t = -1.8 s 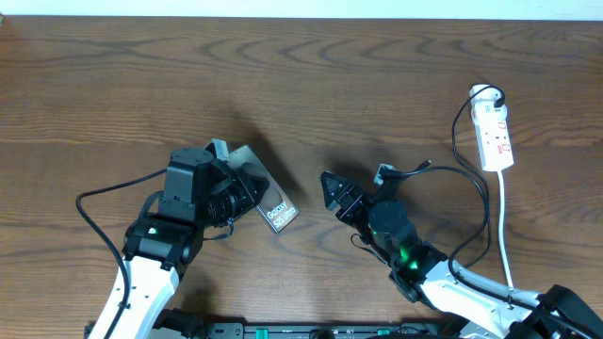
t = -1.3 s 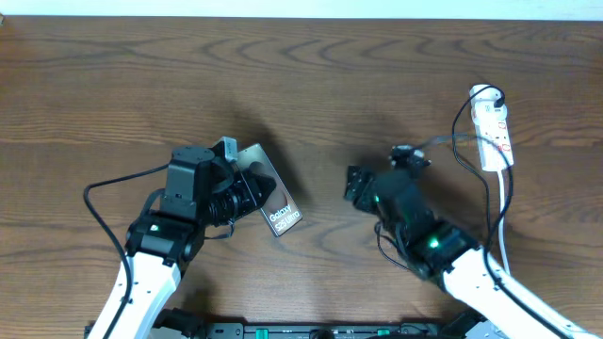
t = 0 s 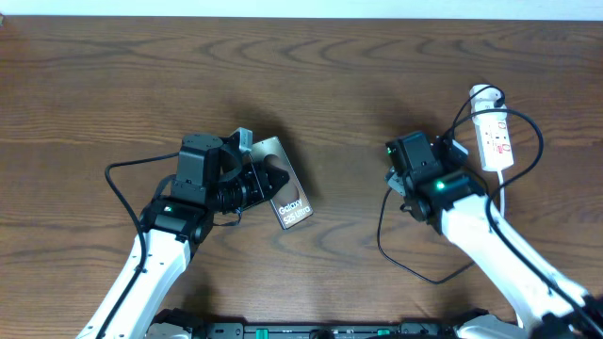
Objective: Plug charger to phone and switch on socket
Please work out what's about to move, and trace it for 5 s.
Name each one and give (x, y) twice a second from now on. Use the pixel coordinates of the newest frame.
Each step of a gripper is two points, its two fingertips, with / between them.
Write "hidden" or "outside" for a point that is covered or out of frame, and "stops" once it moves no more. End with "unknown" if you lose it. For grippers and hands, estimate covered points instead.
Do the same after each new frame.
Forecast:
Galaxy smartphone: (282, 184) (282, 184) (282, 184) (282, 184) (281, 186) (283, 172) (285, 158) (265, 133) (265, 131) (269, 133) (277, 143)
black charger cable: (484, 252) (484, 252) (484, 252) (484, 252) (481, 255) (471, 254) (462, 252) (464, 256) (465, 249) (458, 235) (454, 232)
robot's left gripper: (286, 176)/(287, 176) (286, 177)/(288, 176) (286, 177)/(287, 177) (286, 177)/(287, 177) (286, 179)/(287, 179) (289, 157)/(290, 157) (297, 155)/(298, 155) (277, 127)/(277, 127) (274, 121)/(275, 121) (282, 128)/(283, 128) (291, 143)/(291, 144)
robot's right gripper: (403, 169)/(431, 190) (405, 167)/(423, 182) (407, 164)/(421, 175) (386, 161)/(386, 161) (337, 194)/(337, 194) (336, 198)/(336, 198) (316, 235)/(316, 235) (330, 247)/(330, 247) (337, 238)/(337, 238) (313, 225)/(313, 225) (317, 215)/(317, 215)

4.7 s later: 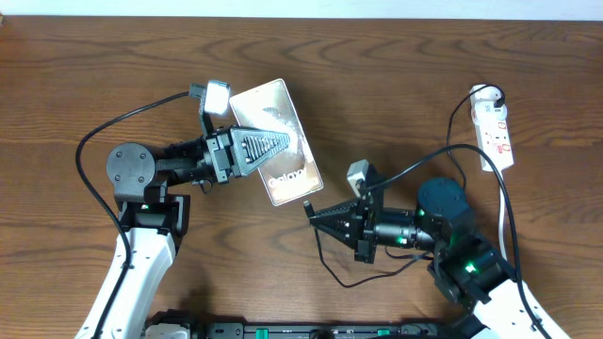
robot's right gripper: (312, 218)/(312, 218) (317, 218)/(317, 218) (312, 214)/(312, 214) (309, 209)/(309, 209) (309, 207)/(309, 207) (309, 205)/(309, 205) (306, 206)/(306, 206) stops

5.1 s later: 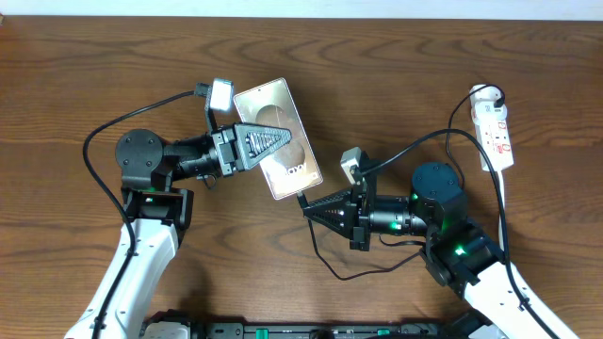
robot's right gripper: (306, 210)/(306, 210) (306, 211)/(306, 211) (306, 209)/(306, 209) (306, 206)/(306, 206) (304, 198)/(304, 198) (304, 197)/(305, 196) (302, 200)/(306, 190) (298, 213)/(311, 180) (323, 203)/(340, 176) (334, 206)/(356, 178) (329, 228)/(356, 200)

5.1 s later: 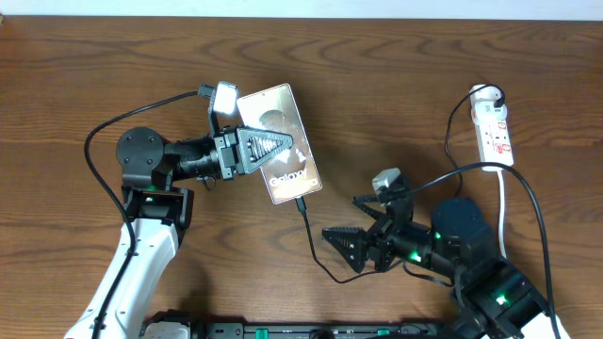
Galaxy smartphone: (279, 144) (279, 141) (278, 136) (277, 131) stops
robot's left gripper: (292, 139)/(292, 140) (292, 139)/(292, 139) (288, 127)/(289, 127) (287, 122)/(287, 122) (287, 120)/(287, 120) (287, 120)/(287, 120) (288, 125)/(288, 125) stops
robot's right gripper: (325, 231)/(353, 202) (318, 228)/(352, 197) (318, 215)/(354, 184) (303, 216)/(337, 184) (287, 215)/(320, 185) (276, 210)/(303, 188) (279, 205)/(310, 182) (288, 224)/(322, 192) (291, 218)/(316, 196) (294, 203)/(305, 193) (300, 195)/(300, 195)

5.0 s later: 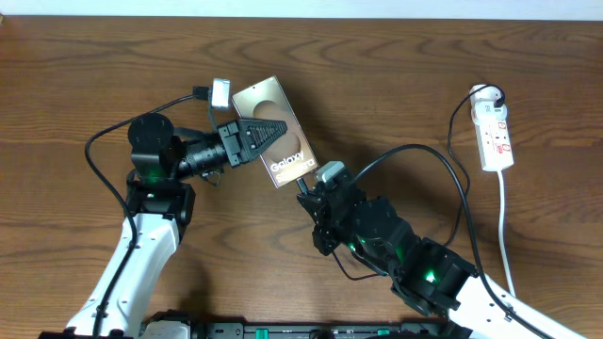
Galaxy smartphone: (275, 132) (272, 127) (270, 123) (278, 131) (292, 144) (305, 157) (307, 168) (302, 179) (298, 188) stops
black charger cable: (454, 233) (454, 230) (453, 228) (458, 232) (464, 239) (471, 246) (469, 250) (463, 251) (459, 253) stops
robot's left gripper: (285, 126)/(286, 126) (283, 120)/(283, 120) (280, 116)/(280, 116) (287, 127)/(287, 127) (293, 131)/(293, 131) (323, 149)/(324, 149) (297, 182)/(298, 181) (301, 186)/(302, 186) (307, 188)/(308, 188) stops
robot's right gripper: (300, 194)/(300, 194) (297, 187)/(297, 187) (294, 183)/(294, 183) (289, 194)/(306, 181) (318, 228)/(358, 194) (356, 241)/(397, 211) (358, 243)/(399, 216) (359, 247)/(401, 221) (361, 249)/(403, 224) (365, 256)/(407, 231) (367, 259)/(410, 235)

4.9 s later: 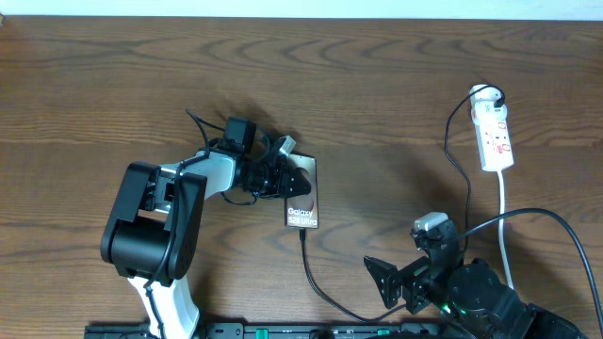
robot's left gripper: (303, 191)/(309, 191) (300, 186)/(309, 186) (294, 184)/(305, 183) (292, 182)/(303, 182) (288, 180)/(301, 179) (247, 181)/(263, 181) (206, 164)/(227, 165) (146, 208)/(202, 204) (143, 206)/(201, 200) (144, 211)/(202, 205) (144, 211)/(202, 205)
robot's right gripper: (367, 259)/(409, 234) (367, 259)/(410, 235) (369, 257)/(413, 233) (369, 256)/(414, 233) (370, 256)/(414, 233) (370, 256)/(414, 234) (372, 242)/(418, 223) (430, 203)/(433, 203) (527, 198)/(527, 198) (549, 176)/(549, 176) (524, 174)/(524, 174)

